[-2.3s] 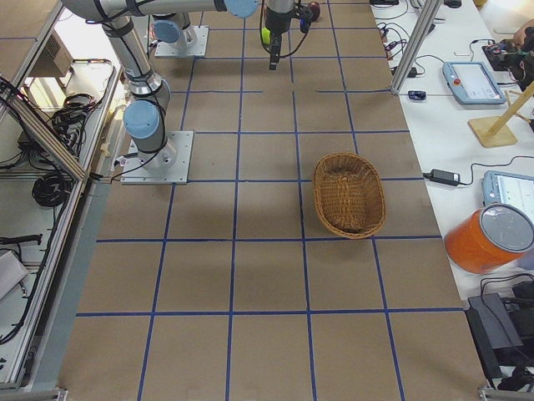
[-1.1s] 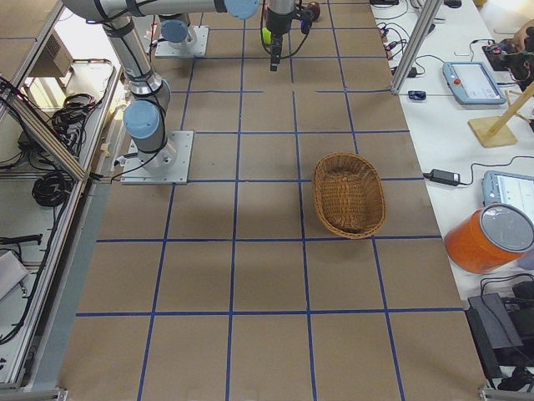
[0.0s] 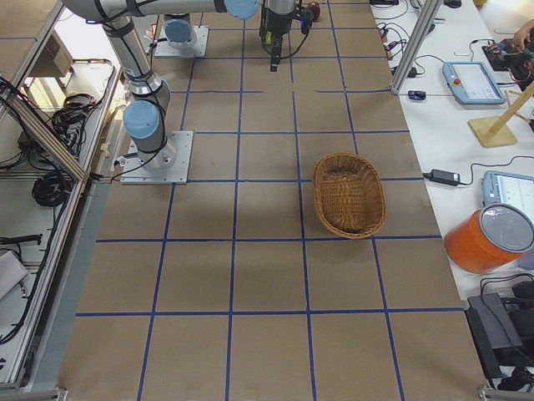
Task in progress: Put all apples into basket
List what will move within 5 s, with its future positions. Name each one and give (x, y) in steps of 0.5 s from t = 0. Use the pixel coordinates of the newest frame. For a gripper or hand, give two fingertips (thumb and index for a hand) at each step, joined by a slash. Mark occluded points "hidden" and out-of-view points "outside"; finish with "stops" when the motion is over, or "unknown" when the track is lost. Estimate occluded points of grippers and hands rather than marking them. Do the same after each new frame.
green apple: (267, 36) hidden hidden (286, 86) (286, 86) (286, 86) (286, 86) (286, 86) (296, 88) (307, 90) (319, 93)
robot's left gripper: (271, 30)/(264, 40) (277, 29)/(274, 38) (282, 49)/(284, 57) (281, 75)/(285, 84) (291, 65)/(296, 75) (299, 21)/(303, 33) outside/(291, 4) outside/(274, 1) (271, 3)/(270, 13) (273, 10)/(272, 18) (282, 7)/(281, 15)
robot's right gripper: (274, 55)/(273, 71) (275, 55)/(274, 71) (278, 56)/(277, 72) (282, 58)/(281, 75) (283, 73)/(282, 90) (293, 74)/(293, 91) (290, 66)/(294, 82) (286, 72)/(290, 86) (284, 78)/(288, 93) (289, 79)/(292, 92) (319, 87)/(320, 101)

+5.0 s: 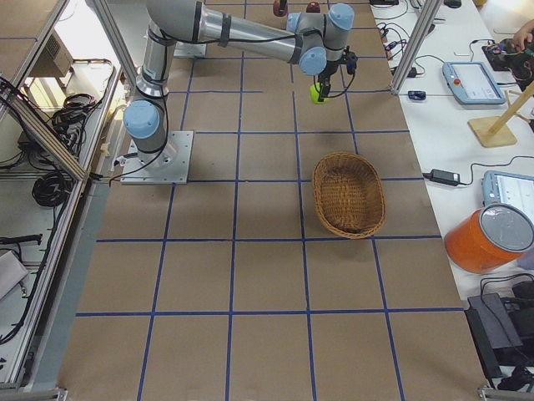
green apple: (319, 93) (333, 148) (344, 192) (344, 205) (345, 218) stops
red apple: (280, 8) (288, 40) (293, 65) (292, 76) (291, 87) stops
robot's left gripper: (282, 7)/(281, 15) (294, 27)/(298, 36) (291, 68)/(297, 77) (289, 74)/(295, 85) (300, 37)/(305, 47) (312, 1)/(313, 10) outside/(316, 5) (317, 4)/(315, 13) (314, 9)/(312, 17) (310, 9)/(310, 17) (305, 24)/(307, 33)
robot's right gripper: (319, 87)/(320, 101) (342, 142)/(345, 157) (345, 189)/(348, 206) (346, 208)/(350, 225) (348, 193)/(355, 212) (340, 126)/(350, 142) (324, 82)/(328, 99) (302, 68)/(303, 84) (294, 74)/(293, 88) (287, 79)/(286, 93) (292, 79)/(291, 90)

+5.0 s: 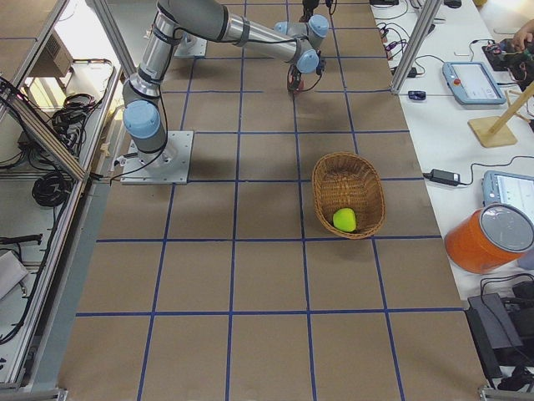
red apple: (295, 84) (322, 96) (333, 135) (340, 173) (341, 183) (341, 193) (342, 197) stops
dark purple apple: (307, 17) hidden hidden (290, 84) stops
human hand: (523, 46)/(516, 45) (523, 46)/(516, 45) (523, 46)/(516, 45) (523, 46)/(516, 45) (522, 45)/(515, 44) (521, 45)/(515, 43) (521, 44)/(515, 43) (521, 44)/(515, 43) (521, 44)/(515, 43) (521, 44)/(515, 43) (514, 38)/(506, 39)
robot's left gripper: (305, 24)/(307, 33) (299, 47)/(303, 56) (290, 73)/(294, 84) (293, 67)/(299, 79) (292, 25)/(296, 37) outside outside outside outside stops
robot's right gripper: (292, 79)/(291, 90) (317, 88)/(314, 99) (333, 128)/(333, 141) (336, 170)/(338, 185) (338, 186)/(340, 201) (335, 186)/(338, 203) (335, 170)/(338, 190) (330, 107)/(330, 126) (311, 71)/(310, 87) (298, 66)/(298, 81) (291, 73)/(291, 87)

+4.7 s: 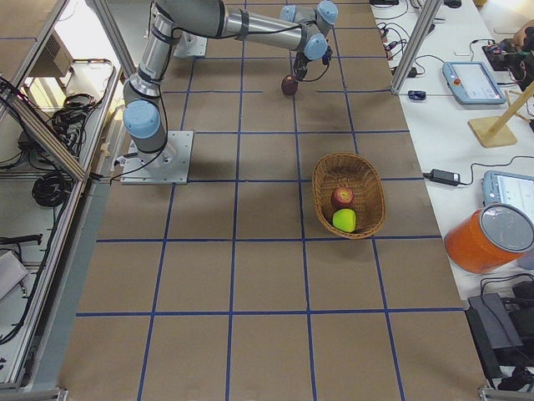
dark purple apple: (290, 85) (290, 85) (297, 85) (306, 85) (318, 97) (334, 137) (340, 161) (338, 173) stops
human hand: (521, 44)/(515, 43) (509, 34)/(500, 36) (503, 31)/(494, 32) (499, 29)/(489, 28) stops
robot's right gripper: (295, 69)/(294, 83) (289, 76)/(289, 90) (288, 77)/(288, 91) (295, 76)/(294, 87) (320, 87)/(318, 99) (337, 128)/(336, 142) (340, 163)/(341, 178) (337, 167)/(338, 183) (338, 166)/(340, 185) (331, 143)/(335, 164) (310, 90)/(313, 110)

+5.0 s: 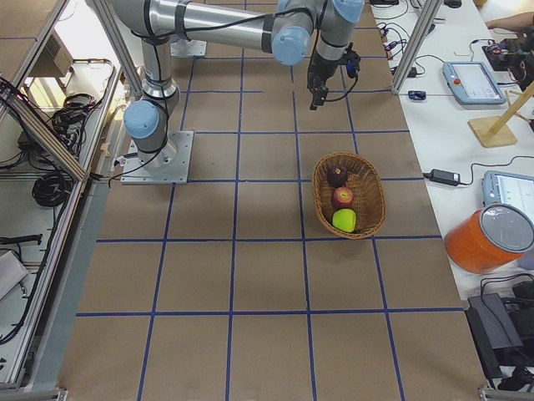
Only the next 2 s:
robot's right gripper: (310, 90)/(313, 110) (290, 64)/(290, 82) (279, 58)/(279, 74) stops

